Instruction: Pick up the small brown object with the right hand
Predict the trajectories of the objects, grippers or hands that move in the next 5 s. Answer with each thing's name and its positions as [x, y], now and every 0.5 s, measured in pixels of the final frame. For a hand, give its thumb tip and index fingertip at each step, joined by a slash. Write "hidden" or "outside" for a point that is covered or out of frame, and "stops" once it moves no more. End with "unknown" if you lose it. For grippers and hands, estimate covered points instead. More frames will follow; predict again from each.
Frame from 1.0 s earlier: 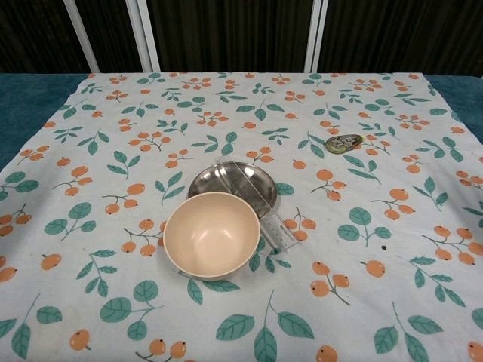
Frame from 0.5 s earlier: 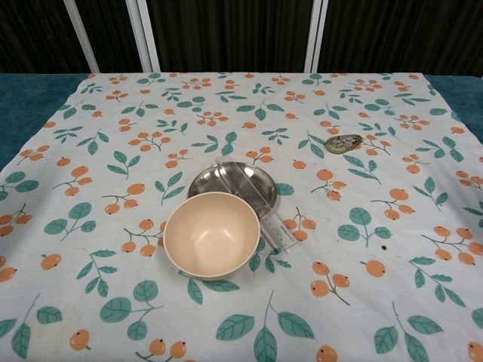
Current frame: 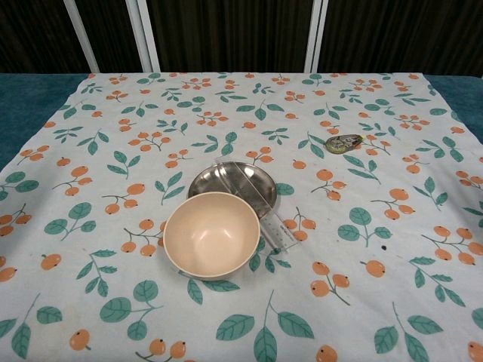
small brown correction tape dispenser: [344, 143] [344, 143] [344, 143] [344, 143] [344, 143] [344, 144] [341, 151] [336, 154] [345, 132] [379, 73] [407, 25]
right robot hand: outside outside [421, 157]/[382, 87] [370, 149]/[341, 98] [357, 150]/[337, 115] [351, 159]/[334, 130] [347, 162]/[334, 141] [340, 162]/[329, 143] [347, 141]/[339, 122] [380, 81]/[374, 60] [407, 32]/[402, 8]

